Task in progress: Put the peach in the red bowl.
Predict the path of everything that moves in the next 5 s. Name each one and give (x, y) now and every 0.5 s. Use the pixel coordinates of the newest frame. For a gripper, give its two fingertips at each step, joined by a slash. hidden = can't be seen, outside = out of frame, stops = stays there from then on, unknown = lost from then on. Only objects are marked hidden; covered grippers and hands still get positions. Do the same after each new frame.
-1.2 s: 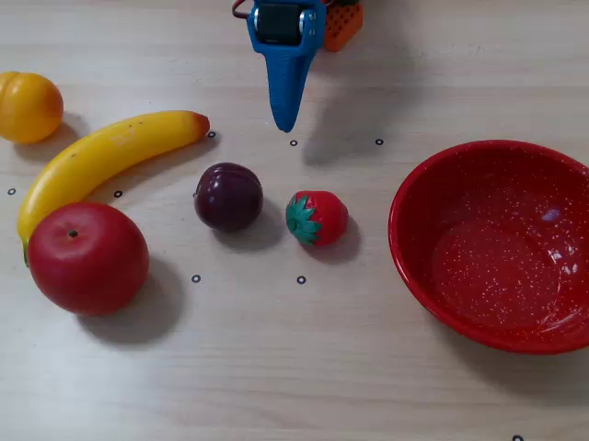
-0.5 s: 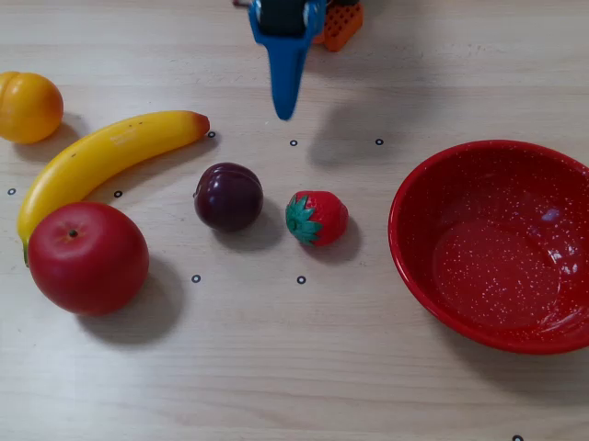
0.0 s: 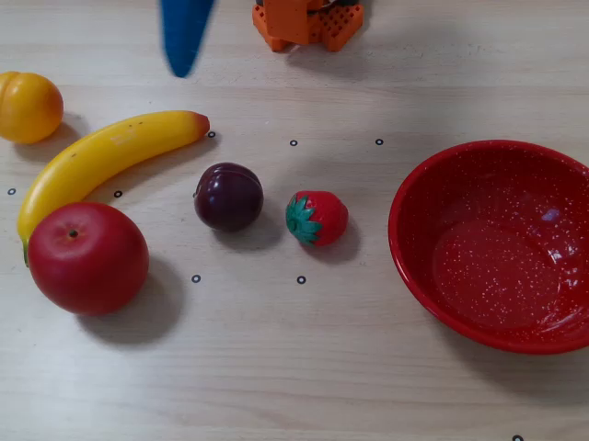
blue robot gripper: (180, 76)/(183, 71) (68, 77)/(82, 49) (0, 93)/(25, 46) (5, 125)/(33, 70) (13, 144)/(37, 88) (12, 151)/(32, 94) (20, 152)/(30, 97) (28, 153)/(29, 99) (23, 154)/(24, 99) (24, 153)/(23, 99) (30, 146)/(27, 94)

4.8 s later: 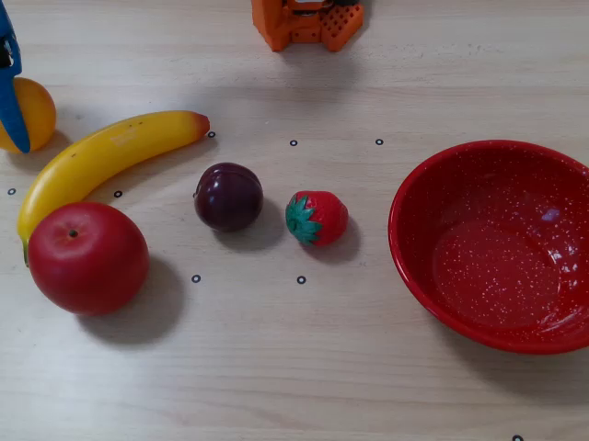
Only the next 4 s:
yellow-orange peach: (19, 115) (32, 100) (17, 65) (470, 51) (487, 113) (504, 175) (512, 223) (484, 215) (484, 212)
blue robot gripper: (26, 152)/(23, 99) (36, 139)/(33, 87) (6, 105)/(22, 57) (528, 75)/(440, 57) (517, 100)/(443, 78) (506, 124)/(446, 98) (470, 132)/(428, 107) (334, 77)/(327, 68) (276, 119)/(278, 113)

